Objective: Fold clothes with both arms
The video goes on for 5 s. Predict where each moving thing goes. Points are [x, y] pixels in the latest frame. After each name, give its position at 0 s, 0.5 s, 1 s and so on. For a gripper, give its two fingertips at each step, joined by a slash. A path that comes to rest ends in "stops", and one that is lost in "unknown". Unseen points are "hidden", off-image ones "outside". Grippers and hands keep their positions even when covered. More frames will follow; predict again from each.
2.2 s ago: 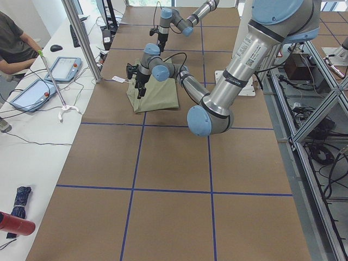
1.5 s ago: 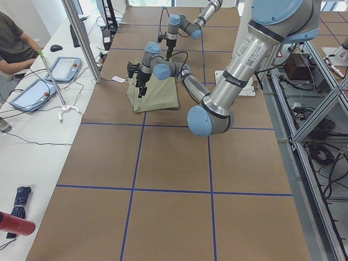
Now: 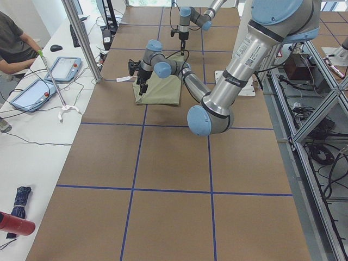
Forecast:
olive green shirt: [159, 82] [170, 76] [182, 70] [190, 66] [190, 66] [190, 66] [190, 66] [190, 66] [188, 66] [185, 67] [178, 72]
robot's left gripper: [140, 95]/[138, 85] [141, 94]/[139, 84] [145, 90]/[144, 80] [171, 88]/[169, 78] [191, 90]/[185, 81] [190, 92]/[185, 85] [190, 93]/[185, 86] [190, 93]/[187, 88] [189, 90]/[189, 89] [175, 89]/[175, 88] [150, 89]/[150, 89]
robot's right gripper: [183, 56]/[183, 56] [210, 52]/[210, 52] [221, 51]/[221, 50] [203, 48]/[205, 45] [190, 41]/[192, 39] [188, 40]/[191, 39] [188, 40]/[191, 39] [188, 40]/[191, 39] [188, 40]/[191, 39] [186, 39]/[189, 38] [185, 39]/[188, 38]

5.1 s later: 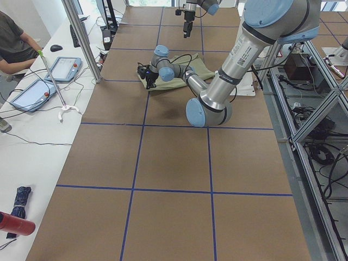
olive green shirt: [177, 73] [168, 76] [159, 79] [155, 81] stops
robot's left gripper: [147, 89]/[147, 89] [125, 90]/[125, 90] [118, 85]/[118, 85] [117, 87]/[117, 82] [113, 88]/[113, 77] [128, 89]/[129, 78] [145, 84]/[146, 73] [148, 85]/[149, 73] stops
robot's right gripper: [185, 39]/[188, 38] [183, 41]/[187, 40] [182, 41]/[185, 40] [181, 41]/[184, 40] [177, 44]/[180, 42] [175, 56]/[176, 51] [180, 72]/[179, 64] [183, 72]/[181, 64] [184, 72]/[181, 64] [183, 72]/[181, 64] [182, 69]/[179, 61]

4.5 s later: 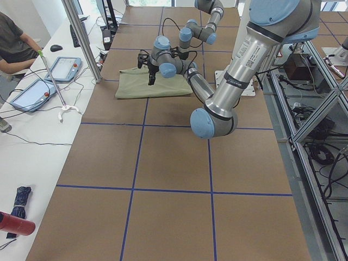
robot's right gripper: [183, 72]/[181, 64] [182, 69]/[179, 60] [183, 63]/[180, 55] [177, 64]/[174, 56] [171, 68]/[168, 60] [170, 69]/[168, 61] [171, 70]/[168, 62] [170, 68]/[168, 59] [168, 62]/[166, 54] [161, 65]/[159, 57] [155, 71]/[153, 63]

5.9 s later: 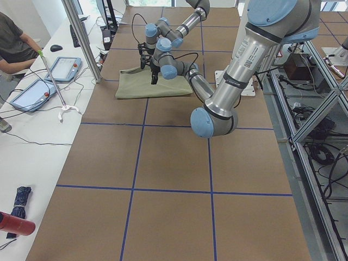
robot's left gripper: [152, 84]/[153, 73] [152, 83]/[153, 71] [153, 82]/[153, 70] [174, 88]/[172, 77] [193, 94]/[188, 84] [194, 97]/[189, 88] [193, 97]/[189, 89] [192, 95]/[188, 89] [189, 94]/[188, 91] [189, 93]/[188, 91] [190, 87]/[190, 86]
robot's right gripper: [154, 67]/[152, 59] [152, 65]/[150, 57] [149, 65]/[147, 58] [159, 61]/[157, 55] [164, 58]/[163, 53] [165, 59]/[163, 53] [165, 59]/[163, 53] [164, 59]/[163, 53] [164, 59]/[163, 53] [165, 59]/[163, 53] [168, 62]/[168, 56]

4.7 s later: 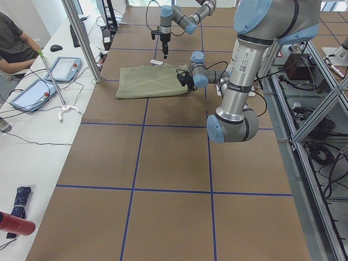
olive green shirt: [154, 82] [154, 81] [154, 81] [155, 81] [155, 81] [155, 81] [155, 81] [155, 81] [155, 81] [155, 81] [161, 80]
robot's left gripper: [189, 91]/[189, 91] [191, 85]/[191, 85] [191, 85]/[191, 85] [191, 86]/[191, 85] [191, 86]/[191, 85] [192, 86]/[191, 86] [192, 86]/[192, 86] [192, 87]/[192, 86] [192, 87]/[192, 86] [192, 86]/[192, 86] [196, 82]/[196, 82]
robot's right gripper: [165, 59]/[164, 54] [170, 63]/[171, 58] [181, 65]/[185, 60] [187, 69]/[191, 64] [187, 71]/[192, 65] [186, 71]/[190, 66] [185, 71]/[190, 65] [185, 71]/[190, 66] [187, 70]/[187, 69] [186, 69]/[187, 69] [192, 65]/[192, 65]

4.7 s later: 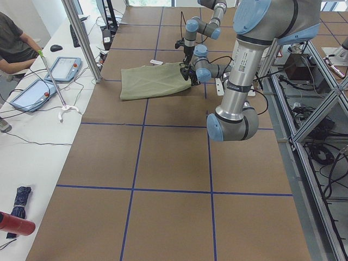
olive green shirt: [156, 80] [164, 79] [169, 78] [167, 80] [162, 82] [160, 82] [159, 82] stops
robot's left gripper: [192, 85]/[192, 85] [201, 80]/[200, 80] [207, 78]/[207, 78] [190, 78]/[190, 77] [175, 81]/[175, 81] [164, 81]/[164, 81] [151, 84]/[151, 83] [138, 93]/[136, 87] [137, 96]/[134, 85] [129, 112]/[131, 99] [121, 146]/[130, 133]
robot's right gripper: [187, 68]/[187, 68] [195, 64]/[195, 64] [199, 58]/[199, 58] [185, 60]/[185, 60] [168, 61]/[168, 61] [158, 66]/[158, 66] [151, 68]/[151, 68] [142, 68]/[146, 66] [138, 63]/[144, 59] [137, 39]/[141, 34] [150, 19]/[150, 13]

